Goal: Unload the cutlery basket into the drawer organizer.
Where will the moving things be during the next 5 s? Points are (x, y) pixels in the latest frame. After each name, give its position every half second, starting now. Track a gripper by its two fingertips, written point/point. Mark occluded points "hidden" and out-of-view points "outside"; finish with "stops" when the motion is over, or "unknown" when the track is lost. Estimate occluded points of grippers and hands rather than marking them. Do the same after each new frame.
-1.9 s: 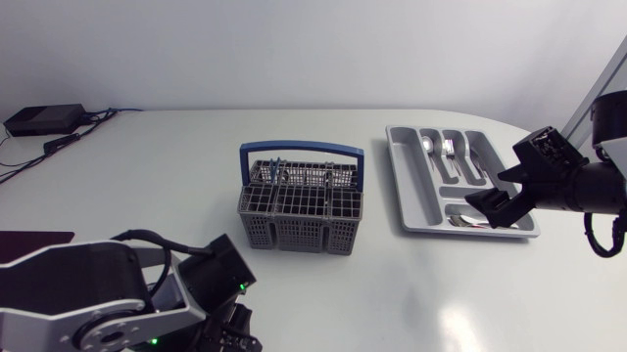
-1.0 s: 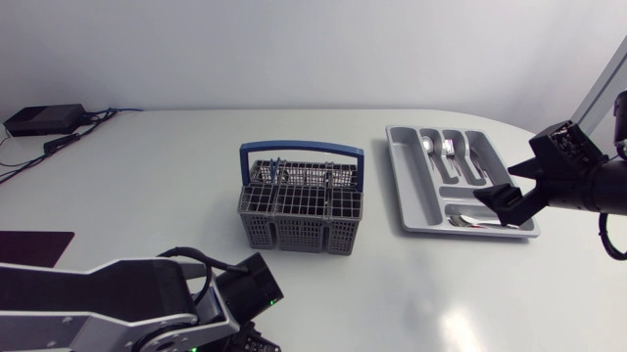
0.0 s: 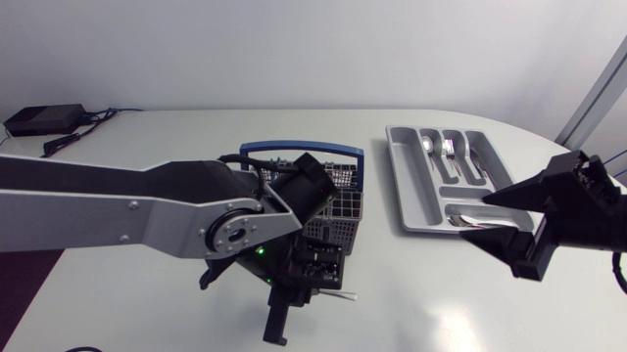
small metal spoon: (320, 290) (340, 286) (343, 284) (347, 282) (350, 281) (351, 282) (366, 280) (414, 261) (449, 243) (463, 232) (478, 222)
robot's left gripper: (311, 298)/(310, 301) (330, 293)/(329, 297) (341, 288)/(340, 291) (341, 288)/(341, 292) (343, 288)/(342, 291) (343, 290)/(342, 293) (349, 265)/(343, 309) (336, 229)/(334, 285) (330, 217)/(329, 274) stops
robot's right gripper: (457, 236)/(482, 202) (401, 300)/(407, 245) (368, 304)/(374, 259) (366, 294)/(370, 271) (366, 291)/(368, 281) (367, 293)/(368, 289) (379, 296)/(380, 292) (442, 281)/(442, 278) (491, 242)/(490, 239) (502, 224)/(502, 222) (492, 232)/(492, 209)

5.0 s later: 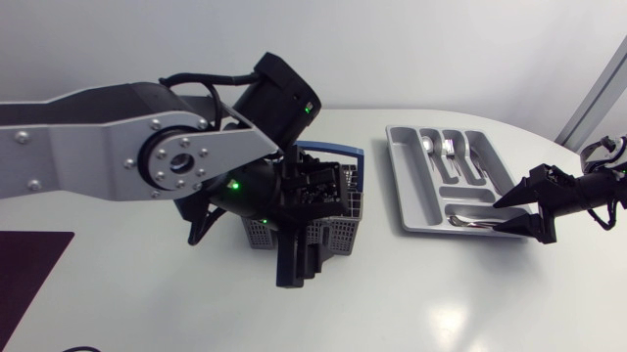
robot's left gripper: (328, 212)/(328, 270) (279, 199)/(284, 255) (242, 222)/(250, 268) (247, 245)/(249, 256) (245, 235)/(247, 241) (238, 214)/(241, 219) (243, 170)/(246, 176) (258, 181)/(261, 185) (250, 170)/(253, 175) (250, 222)/(252, 228) (250, 204)/(253, 209)
robot's right gripper: (492, 232)/(492, 209) (473, 210)/(478, 178) (394, 185)/(407, 157) (373, 151)/(377, 148) (351, 163)/(352, 162) (366, 177)/(366, 176) (372, 196)/(372, 195) (338, 221)/(339, 220) (385, 176)/(386, 176) (376, 180)/(376, 180) (358, 178)/(359, 178)

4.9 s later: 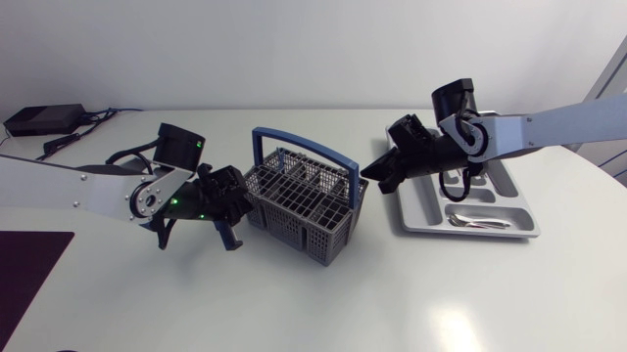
grey cutlery basket with blue handle: (305, 199) (303, 198) (304, 198) (300, 199) (287, 208) (287, 210) (289, 209) (291, 208) (296, 207) (301, 206) (301, 204)
robot's left gripper: (251, 213)/(253, 218) (249, 185)/(251, 189) (251, 172)/(253, 177) (250, 162)/(253, 166) (261, 156)/(264, 160) (236, 172)/(239, 177) (232, 242)/(233, 249) (251, 254)/(251, 261) (243, 229)/(244, 235) (247, 204)/(248, 209) (248, 193)/(250, 198)
robot's right gripper: (361, 175)/(361, 175) (350, 208)/(350, 207) (369, 198)/(369, 197) (350, 206)/(350, 206) (320, 240)/(320, 240) (359, 186)/(359, 186) (351, 163)/(351, 163) (336, 166)/(337, 166) (351, 183)/(352, 183) (360, 212)/(361, 212) (358, 214)/(358, 213)

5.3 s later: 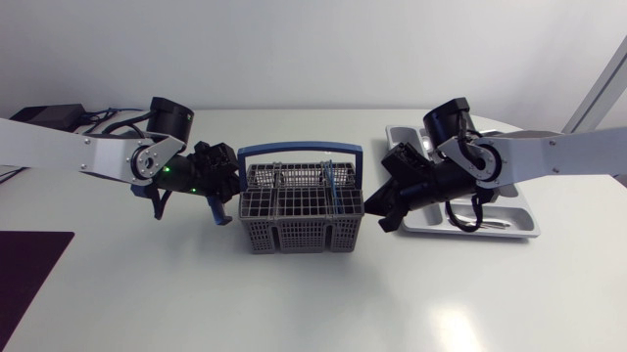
grey cutlery basket with blue handle: (301, 202) (303, 201) (305, 201) (325, 200) (334, 199) (331, 199) (308, 199) stops
robot's left gripper: (248, 193)/(249, 198) (229, 183)/(235, 200) (232, 173)/(245, 207) (269, 178)/(284, 212) (254, 171)/(271, 202) (242, 180)/(252, 197) (239, 186)/(248, 201) (219, 172)/(233, 197) (228, 179)/(244, 214) (240, 182)/(256, 218) (244, 187)/(260, 223)
robot's right gripper: (359, 211)/(359, 211) (373, 201)/(382, 188) (347, 208)/(358, 191) (340, 201)/(353, 186) (398, 173)/(410, 163) (395, 192)/(397, 191) (369, 193)/(369, 192) (379, 188)/(386, 182) (346, 200)/(362, 185) (330, 198)/(347, 183) (329, 196)/(343, 184)

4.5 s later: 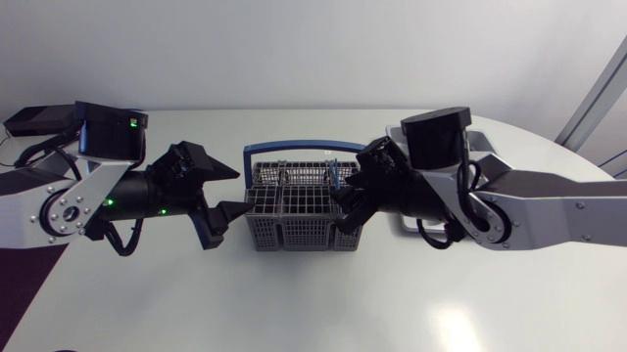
robot's left gripper: (240, 182)/(256, 218) (244, 187)/(260, 223) (244, 193)/(260, 228) (246, 194)/(261, 229) (247, 196)/(262, 230) (249, 197)/(264, 233) (250, 199)/(265, 234) (251, 200)/(266, 235) (258, 215)/(270, 255) (266, 257)/(269, 271) (262, 244)/(264, 250)
robot's right gripper: (330, 197)/(347, 183) (329, 195)/(342, 184) (330, 193)/(338, 186) (331, 192)/(337, 187) (335, 192)/(336, 191) (341, 190)/(341, 190) (343, 187)/(351, 180) (365, 173)/(377, 164) (380, 160)/(391, 154) (356, 158)/(357, 157) (354, 175)/(354, 175)

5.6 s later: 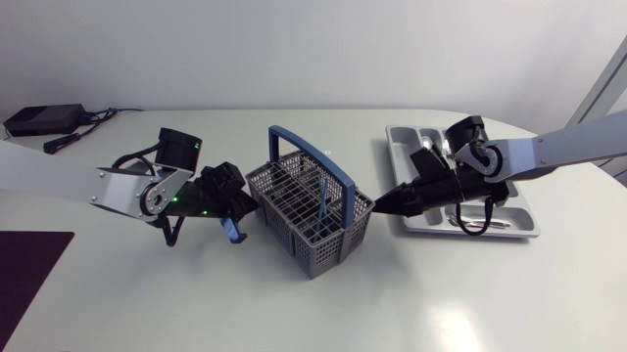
robot's left gripper: (257, 209)/(260, 215) (248, 189)/(258, 207) (258, 178)/(274, 206) (287, 175)/(305, 207) (306, 185)/(317, 202) (313, 196)/(322, 210) (314, 179)/(324, 191) (320, 183)/(330, 194) (323, 179)/(331, 188) (328, 183)/(332, 187) (325, 181)/(328, 184)
robot's right gripper: (367, 211)/(367, 211) (390, 174)/(393, 166) (377, 183)/(377, 169) (382, 187)/(381, 174) (387, 203)/(385, 187) (390, 206)/(388, 190) (392, 207)/(390, 191) (394, 206)/(393, 190) stops

